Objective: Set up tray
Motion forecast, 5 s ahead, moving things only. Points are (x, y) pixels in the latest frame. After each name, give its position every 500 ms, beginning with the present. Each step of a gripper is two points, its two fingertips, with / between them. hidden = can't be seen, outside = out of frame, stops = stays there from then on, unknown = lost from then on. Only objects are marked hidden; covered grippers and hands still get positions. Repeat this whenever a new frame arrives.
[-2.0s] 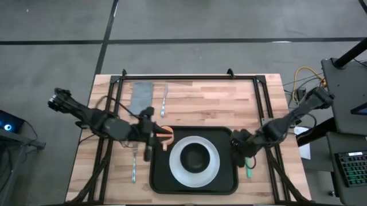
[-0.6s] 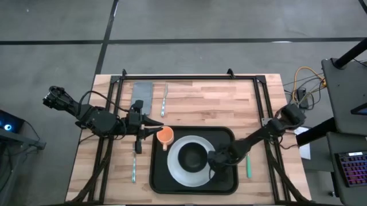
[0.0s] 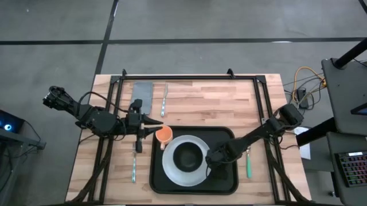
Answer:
robot's left gripper: (164, 123)/(164, 126) (141, 105)/(142, 107) (130, 110)/(130, 112) (127, 121)/(127, 123) (130, 117)/(130, 119) (139, 119)/(140, 120) (141, 120)/(142, 121) (139, 118)/(139, 120) (141, 117)/(142, 119) (146, 116)/(147, 120) (142, 112)/(143, 119)
robot's right gripper: (219, 165)/(219, 163) (222, 147)/(223, 145) (222, 136)/(222, 134) (218, 138)/(219, 135) (218, 139)/(218, 137) (221, 143)/(221, 141) (225, 141)/(225, 138) (228, 139)/(227, 136) (229, 138)/(229, 135) stops

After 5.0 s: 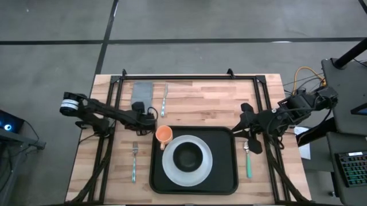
grey napkin: (142, 98) (142, 98) (143, 99) (144, 100) (146, 101) (159, 98) (176, 103) (193, 109) (206, 122) (216, 132) (222, 139)
robot's left gripper: (142, 112)/(143, 119) (140, 110)/(141, 117) (141, 118)/(141, 118) (142, 112)/(142, 112) (148, 106)/(148, 106) (162, 97)/(162, 98) (181, 94)/(181, 94) (198, 108)/(198, 108) (209, 115)/(209, 115) (217, 133)/(217, 133) (225, 141)/(225, 141)
robot's right gripper: (231, 135)/(231, 133) (233, 134)/(232, 131) (232, 134)/(231, 131) (231, 132)/(230, 129) (229, 132)/(229, 129) (229, 132)/(229, 129) (235, 126)/(236, 123) (239, 124)/(240, 122) (240, 123)/(240, 120) (239, 123)/(240, 120) (236, 122)/(237, 120)

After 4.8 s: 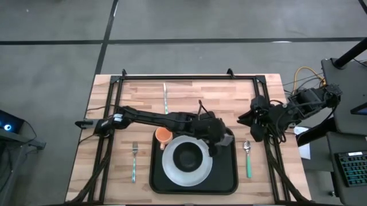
grey napkin: (220, 136) (225, 145) (227, 156) (225, 162) (224, 170) (224, 171) (224, 171) (224, 171) (224, 171) (224, 171) (222, 167)
robot's left gripper: (224, 137)/(224, 137) (230, 153)/(230, 153) (230, 166)/(230, 166) (229, 174)/(229, 174) (228, 183)/(228, 184) (231, 179)/(231, 185) (204, 137)/(204, 144) (162, 117)/(162, 122) (156, 115)/(157, 120) (159, 116)/(160, 122) (159, 116)/(160, 122)
robot's right gripper: (237, 121)/(238, 119) (235, 123)/(236, 120) (234, 123)/(234, 121) (234, 122)/(234, 120) (234, 122)/(234, 120) (237, 122)/(238, 120) (236, 141)/(236, 138) (224, 148)/(225, 147) (217, 156)/(217, 156) (218, 156)/(218, 156) (217, 152)/(217, 152)

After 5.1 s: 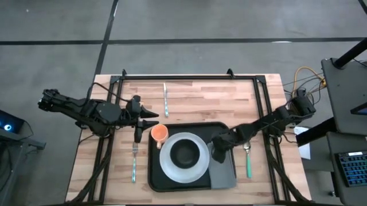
grey napkin: (222, 165) (222, 162) (221, 158) (221, 158) (221, 158) (221, 155) (220, 152) (219, 150) stops
robot's left gripper: (159, 116)/(160, 122) (159, 118)/(160, 123) (159, 118)/(159, 123) (159, 118)/(159, 124) (159, 118)/(159, 124) (159, 118)/(159, 124) (159, 118)/(159, 124) (159, 118)/(159, 124) (159, 118)/(159, 124) (151, 127)/(153, 131) (151, 140)/(152, 141)
robot's right gripper: (216, 150)/(216, 150) (215, 143)/(215, 143) (217, 141)/(217, 141) (216, 139)/(217, 136) (216, 138)/(216, 137) (216, 140)/(216, 138) (214, 135)/(214, 135) (212, 128)/(212, 128) (210, 124)/(211, 121) (215, 123)/(217, 117) (230, 127)/(231, 121)

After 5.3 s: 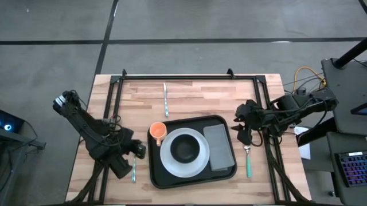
fork with teal handle: (134, 162) (134, 162) (134, 162) (134, 162) (134, 162) (134, 161) (143, 147) (155, 128) (177, 108) (199, 109) (203, 109)
robot's left gripper: (140, 141)/(142, 142) (127, 151)/(131, 152) (128, 157)/(132, 158) (131, 156)/(136, 157) (132, 157)/(136, 157) (135, 154)/(136, 154) (134, 149)/(134, 149) (153, 126)/(153, 126) (178, 98)/(178, 98) (201, 99)/(201, 99) (203, 99)/(203, 99)
robot's right gripper: (232, 128)/(234, 122) (232, 127)/(233, 121) (232, 128)/(233, 121) (232, 128)/(233, 121) (232, 130)/(234, 124) (231, 132)/(232, 126) (231, 132)/(232, 126) (225, 129)/(225, 124) (223, 115)/(226, 111) (219, 118)/(222, 113) (211, 117)/(214, 113)

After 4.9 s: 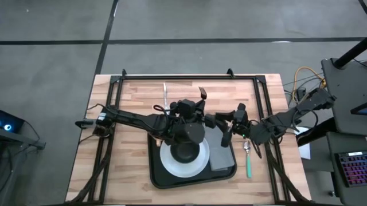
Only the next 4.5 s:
fork with teal handle: (202, 109) (204, 108) (205, 106) (206, 106) (207, 107) (206, 113) (205, 120) (205, 126) stops
robot's left gripper: (203, 99)/(203, 99) (205, 100)/(205, 100) (204, 100)/(205, 100) (209, 97)/(209, 97) (209, 98)/(209, 98) (213, 102)/(213, 102) (216, 107)/(216, 107) (202, 110)/(202, 110) (193, 118)/(196, 121) (182, 117)/(185, 119)
robot's right gripper: (212, 118)/(215, 113) (207, 113)/(209, 109) (206, 115)/(208, 110) (209, 123)/(210, 117) (211, 118)/(213, 113) (218, 121)/(219, 114) (217, 128)/(218, 121) (219, 132)/(221, 126) (215, 134)/(217, 127) (217, 135)/(219, 128)

